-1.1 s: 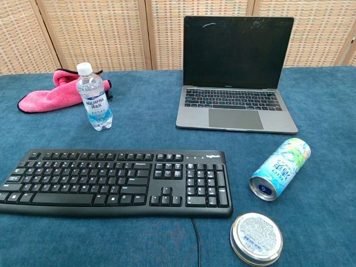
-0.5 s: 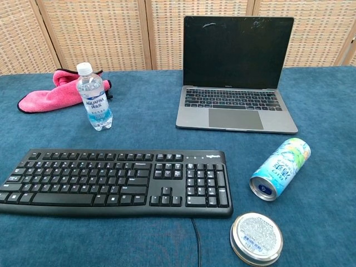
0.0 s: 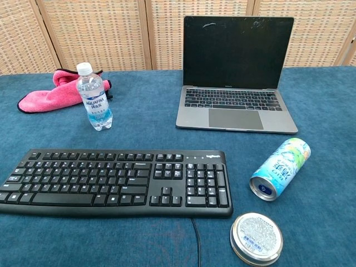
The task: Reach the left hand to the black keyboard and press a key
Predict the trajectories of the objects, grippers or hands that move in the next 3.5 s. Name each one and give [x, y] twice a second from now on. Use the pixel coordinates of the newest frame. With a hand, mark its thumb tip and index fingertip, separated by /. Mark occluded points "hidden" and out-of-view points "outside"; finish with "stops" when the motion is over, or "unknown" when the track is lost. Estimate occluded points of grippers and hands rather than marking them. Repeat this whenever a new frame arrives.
left robot hand: outside outside [0, 153]/[20, 126] [0, 191]/[32, 167] [0, 195]/[39, 174] [0, 198]/[45, 178] [2, 197]/[46, 176] [8, 184]/[51, 159]

